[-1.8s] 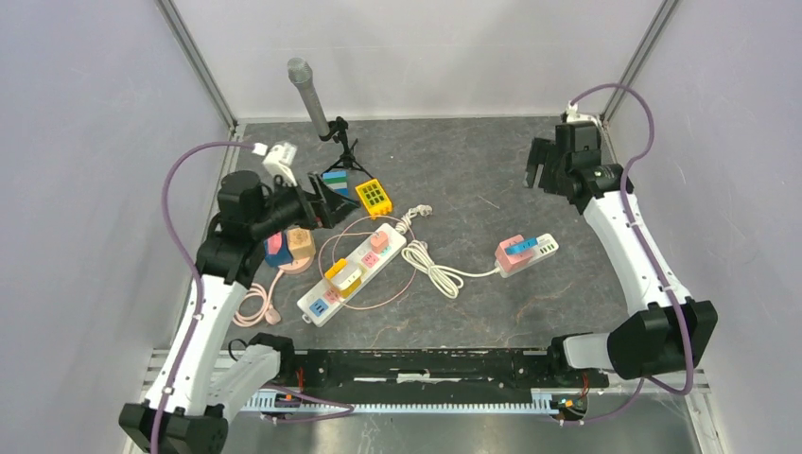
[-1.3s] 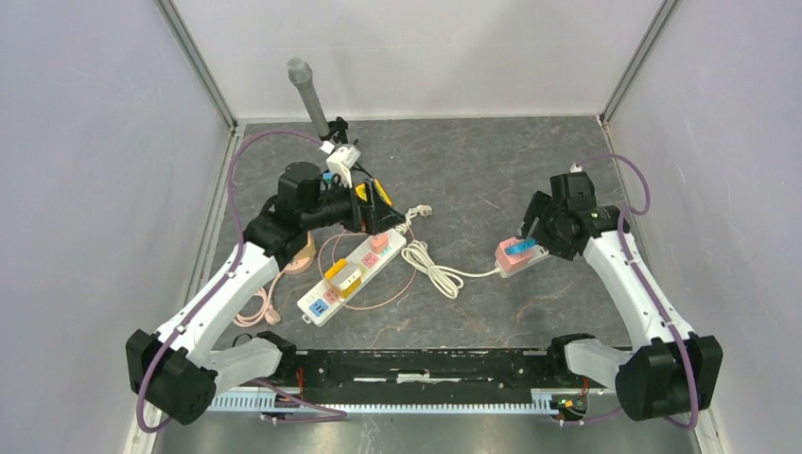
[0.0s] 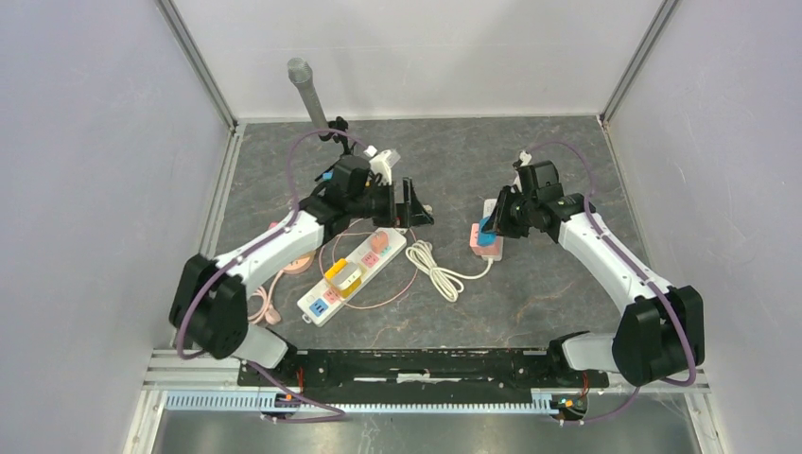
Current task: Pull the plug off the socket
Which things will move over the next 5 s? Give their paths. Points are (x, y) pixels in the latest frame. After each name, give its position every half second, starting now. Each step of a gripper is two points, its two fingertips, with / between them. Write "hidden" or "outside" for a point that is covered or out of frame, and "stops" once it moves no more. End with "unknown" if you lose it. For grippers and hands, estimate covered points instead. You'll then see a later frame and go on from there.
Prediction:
blue plug adapter: (486, 232) (488, 225) (495, 225) (495, 221) (502, 211) (509, 201) (538, 190) (533, 207) stops
robot's left gripper: (409, 219)/(433, 221) (443, 219)/(464, 216) (464, 230)/(484, 226) (472, 232)/(484, 230) (475, 232)/(482, 230) (475, 231)/(481, 230) (466, 213)/(492, 211) (441, 193)/(470, 191) (432, 189)/(461, 193) (424, 196)/(453, 201) (409, 211)/(438, 217)
robot's right gripper: (483, 229)/(488, 231) (486, 223)/(492, 225) (490, 223)/(497, 225) (492, 223)/(496, 225) (492, 223)/(496, 224) (503, 204)/(507, 206) (537, 188)/(540, 191) (535, 204)/(544, 212) (545, 190)/(569, 204) (545, 201)/(572, 213) (518, 211)/(549, 218)

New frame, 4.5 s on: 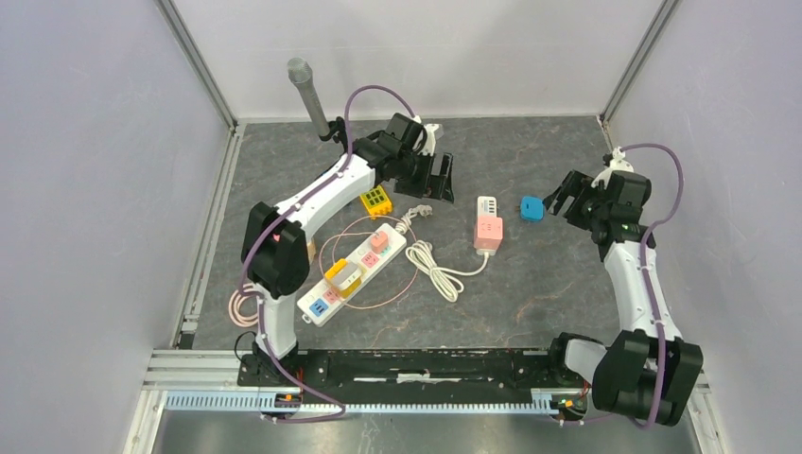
pink cube adapter: (489, 232) (489, 232) (489, 233) (488, 235) (485, 240) (484, 245) stops
robot's left gripper: (424, 195)/(453, 200) (409, 212)/(438, 217) (410, 211)/(438, 216) (416, 214)/(444, 215) (431, 213)/(458, 207) (447, 220)/(469, 212) (461, 228)/(476, 223) (463, 229)/(475, 226) stops
robot's right gripper: (545, 200)/(573, 212) (519, 210)/(550, 217) (481, 220)/(514, 223) (477, 232)/(509, 232) (473, 237)/(495, 232) (471, 245)/(503, 237) (473, 241)/(498, 237) stops

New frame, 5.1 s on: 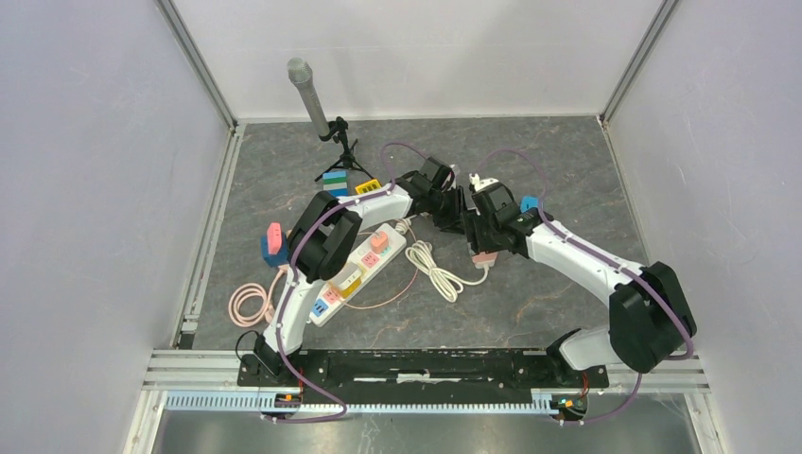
pink cube adapter: (484, 250) (483, 250) (483, 250) (482, 251) (479, 242) (492, 228) (516, 224) (534, 238) (542, 240) (551, 242) (559, 243)
robot's left gripper: (465, 233)/(474, 231) (465, 235)/(473, 233) (465, 235)/(472, 233) (465, 236)/(473, 234) (465, 236)/(473, 234) (465, 236)/(473, 235) (463, 235)/(477, 233) (449, 204)/(473, 199) (416, 180)/(448, 176) (386, 174)/(421, 173) (339, 227)/(370, 226)
robot's right gripper: (471, 247)/(493, 241) (469, 249)/(491, 244) (470, 249)/(492, 244) (470, 248)/(492, 244) (470, 248)/(492, 242) (460, 233)/(482, 227) (510, 212)/(535, 212) (524, 229)/(543, 237) (534, 232)/(557, 246) (551, 209)/(581, 223) (446, 252)/(465, 247)

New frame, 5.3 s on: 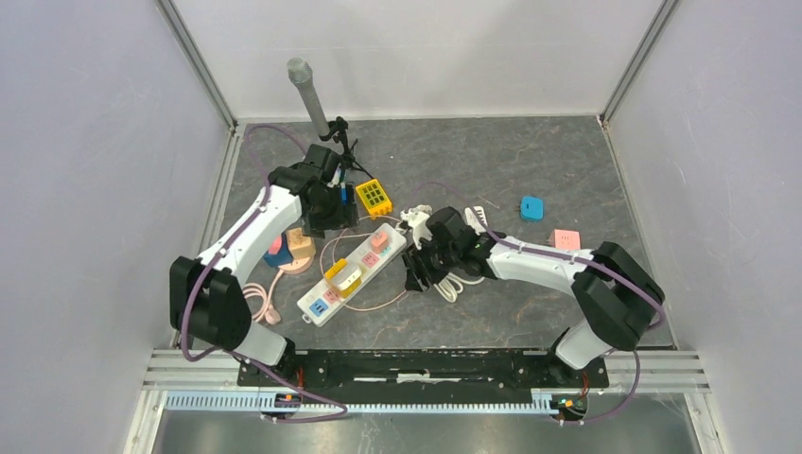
small white power strip: (480, 236) (501, 205) (505, 198) stops
bundled white cord: (435, 271) (476, 249) stops
long power strip with coloured sockets: (352, 275) (352, 275) (352, 275) (354, 273) (356, 271) (390, 255) (393, 257) stops
yellow cube adapter: (343, 277) (343, 277) (343, 277) (346, 276) (348, 273) (381, 257) (386, 258) stops
white plug adapter: (346, 277) (346, 277) (346, 277) (348, 275) (351, 272) (385, 255) (390, 257) stops
small pink charger with thin cable: (378, 241) (378, 241) (378, 241) (381, 240) (383, 240) (418, 229) (421, 231) (421, 231) hidden hidden hidden
robot's left gripper: (326, 235)/(357, 230) (318, 229)/(352, 221) (323, 246)/(353, 238) (333, 253)/(360, 246) (330, 239)/(357, 229) (334, 231)/(363, 220) (341, 261)/(366, 251) (352, 251)/(375, 239) (362, 255)/(380, 247) stops
robot's right gripper: (407, 285)/(419, 274) (446, 261)/(462, 255) (397, 257)/(412, 248) (378, 250)/(401, 236) (376, 237)/(390, 225) (411, 230)/(426, 216) (408, 236)/(426, 221) (411, 231)/(427, 219) stops

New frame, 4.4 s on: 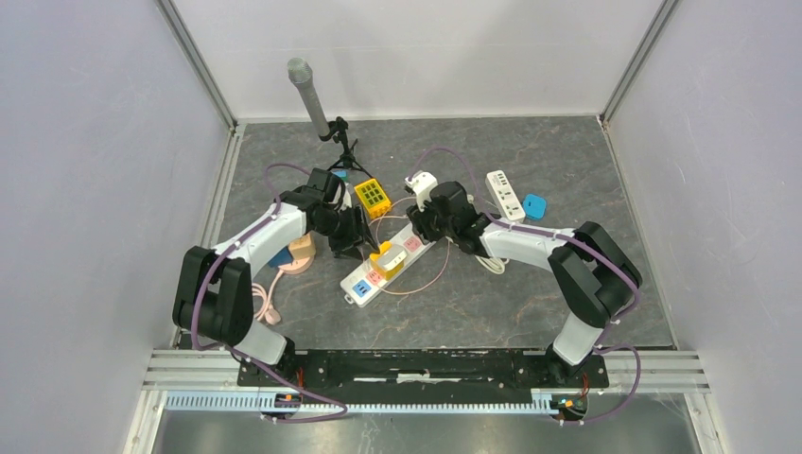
yellow cube adapter: (387, 261) (387, 261) (387, 261) (387, 261) (387, 261) (387, 261) (387, 261) (387, 261) (390, 264) (396, 270) (400, 273)
white plug adapter: (391, 260) (391, 260) (391, 260) (391, 260) (391, 260) (391, 260) (391, 260) (391, 260) (394, 262) (402, 268) (407, 271)
robot's left gripper: (363, 258)/(378, 251) (363, 258)/(378, 252) (365, 258)/(379, 253) (366, 258)/(381, 253) (367, 257)/(380, 253) (341, 239)/(368, 233) (327, 245)/(356, 237) (334, 242)/(362, 234) (362, 243)/(384, 234) (376, 263)/(390, 255) (386, 271)/(399, 261)
robot's right gripper: (414, 230)/(425, 220) (415, 231)/(426, 222) (415, 233)/(427, 223) (416, 233)/(428, 224) (411, 223)/(423, 213) (395, 188)/(409, 180) (407, 211)/(422, 206) (402, 211)/(427, 200) (405, 236)/(427, 228) (399, 251)/(421, 251) (404, 270)/(424, 276)

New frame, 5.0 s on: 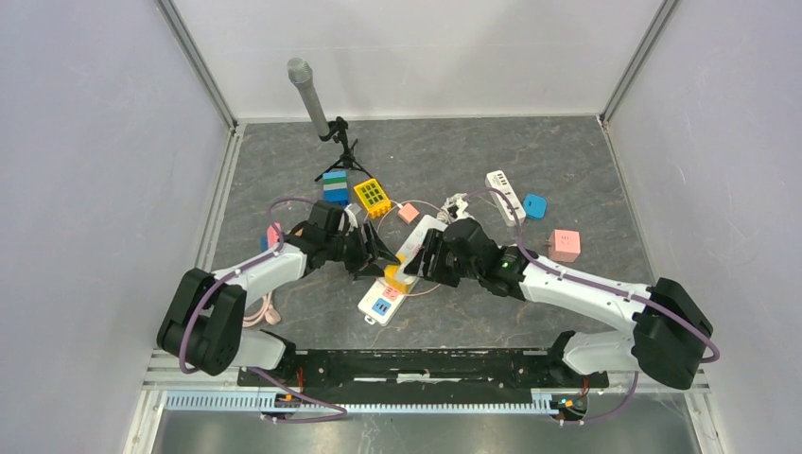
white plug adapter: (407, 271) (407, 271) (407, 271) (408, 272) (410, 267) (413, 257) (475, 237) (528, 260) (527, 267) (524, 271) (523, 275)
robot's left gripper: (385, 273)/(399, 262) (386, 269)/(398, 262) (388, 268)/(397, 265) (388, 266)/(396, 265) (390, 268)/(396, 267) (390, 268)/(396, 267) (390, 247)/(405, 245) (381, 238)/(408, 236) (377, 238)/(405, 237) (373, 240)/(402, 239) (369, 240)/(399, 240)
robot's right gripper: (406, 269)/(424, 275) (406, 265)/(413, 268) (409, 266)/(410, 267) (404, 270)/(406, 271) (406, 267)/(408, 270) (410, 254)/(413, 256) (479, 228)/(483, 231) (525, 255)/(529, 257) (515, 274)/(529, 281) (519, 262)/(542, 273) (504, 239)/(527, 247)

